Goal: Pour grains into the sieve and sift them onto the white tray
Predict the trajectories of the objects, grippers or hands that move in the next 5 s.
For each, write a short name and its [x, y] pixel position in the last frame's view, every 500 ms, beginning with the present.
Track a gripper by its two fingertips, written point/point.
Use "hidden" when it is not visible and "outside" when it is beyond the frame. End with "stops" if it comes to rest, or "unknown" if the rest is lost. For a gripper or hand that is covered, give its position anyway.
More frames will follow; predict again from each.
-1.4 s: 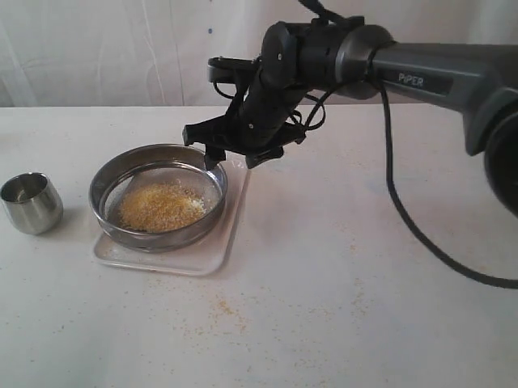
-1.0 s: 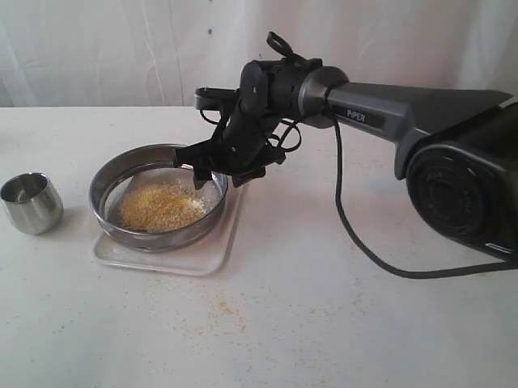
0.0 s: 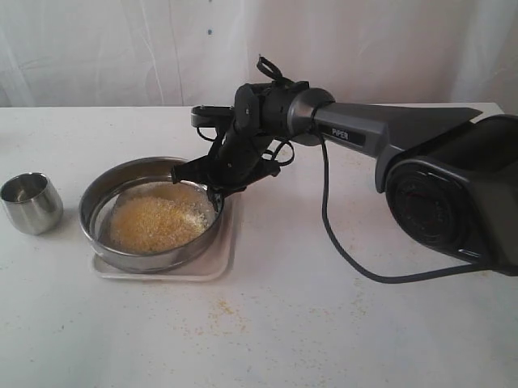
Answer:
round metal sieve: [151, 214] [155, 212] [159, 210] [163, 209] [162, 204] [162, 201] [168, 209] [179, 182] [163, 183] [165, 189] [166, 195]
robot's right gripper: [209, 198]/[215, 197] [217, 200]/[219, 199] [223, 169]/[226, 168] [220, 181]/[223, 180] [214, 171]/[217, 171] [219, 181]/[222, 180] [225, 183]/[228, 182] [231, 168]/[233, 167] [220, 158]/[223, 157] [225, 163]/[228, 162] [219, 161]/[222, 161]

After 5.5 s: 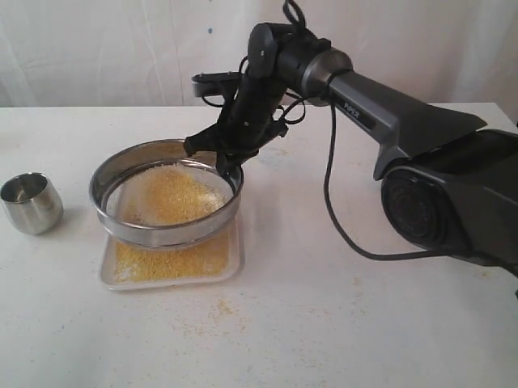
round metal sieve: [166, 194] [160, 179] [155, 180] [158, 185] [158, 184] [165, 183] [170, 183] [160, 187] [156, 180] [151, 176] [151, 172]
robot's right gripper: [221, 171]/[224, 171] [216, 166]/[219, 166] [214, 164]/[217, 163] [219, 175]/[221, 174] [214, 168]/[217, 168] [217, 177]/[220, 177] [202, 154]/[205, 154] [220, 164]/[223, 163] [214, 155]/[217, 154] [207, 154]/[210, 153] [208, 157]/[211, 156]

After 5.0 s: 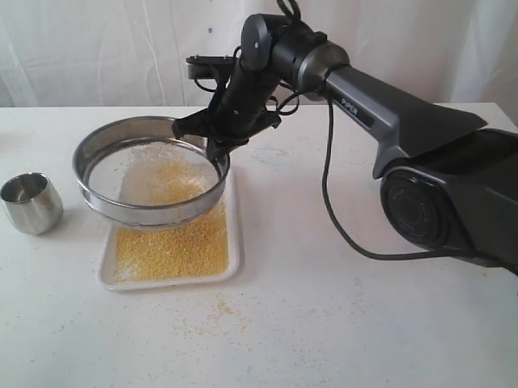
round metal sieve: [151, 172] [146, 181] [158, 179] [169, 178] [180, 174] [177, 166] [154, 178] [156, 190] [162, 174] [164, 176] [165, 182]
robot's right gripper: [208, 157]/[211, 156] [205, 157]/[208, 156] [214, 170]/[217, 170] [222, 173]/[225, 172] [233, 142]/[235, 140] [239, 161]/[242, 160] [212, 148]/[214, 147] [212, 159]/[215, 158] [230, 152]/[233, 151] [226, 147]/[229, 146] [221, 154]/[224, 153]

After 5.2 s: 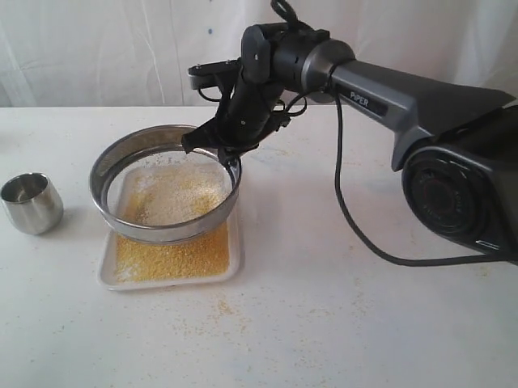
round metal sieve: [165, 184] [158, 179] [153, 176] [151, 176] [152, 177] [158, 198] [160, 212] [180, 208] [192, 188] [168, 195] [173, 195]
robot's right gripper: [223, 160]/[226, 160] [207, 161]/[210, 160] [210, 151]/[212, 150] [210, 149]/[213, 149] [208, 154]/[210, 153] [218, 159]/[221, 158] [236, 174]/[238, 173] [236, 175]/[239, 174] [243, 171]/[246, 170] [227, 163]/[230, 162] [213, 176]/[215, 176]

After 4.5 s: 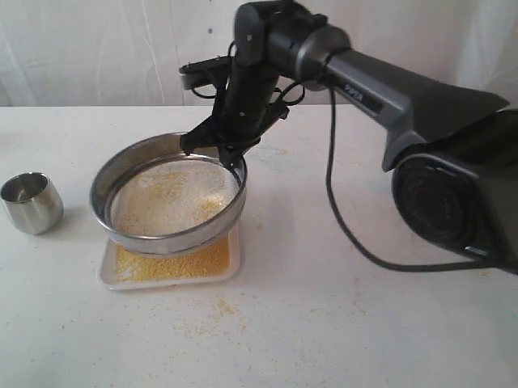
round metal sieve: [168, 195] [173, 195] [179, 195] [184, 196] [164, 205] [163, 203] [162, 212] [166, 207] [169, 203] [173, 199] [167, 190]
robot's right gripper: [227, 163]/[230, 162] [213, 176]/[215, 176] [213, 180]/[216, 179] [239, 176]/[241, 175] [227, 181]/[230, 180] [219, 182]/[222, 182] [217, 180]/[220, 179] [239, 159]/[241, 158] [228, 170]/[230, 169] [228, 180]/[230, 179] [226, 155]/[229, 154]

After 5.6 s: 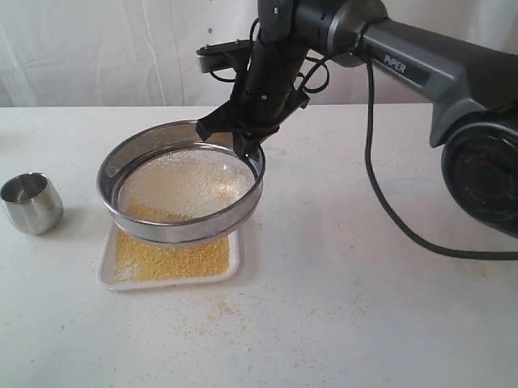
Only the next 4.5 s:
round metal sieve: [181, 183] [188, 157] [164, 194] [187, 190] [199, 201] [205, 213] [200, 225] [196, 217] [165, 186] [171, 202]
robot's right gripper: [239, 153]/[241, 152] [243, 131]/[246, 130] [231, 170]/[234, 169] [219, 171]/[221, 170] [235, 171]/[237, 170] [256, 188]/[259, 187] [265, 174]/[268, 173] [276, 192]/[278, 191] [223, 186]/[226, 186] [221, 178]/[224, 177]

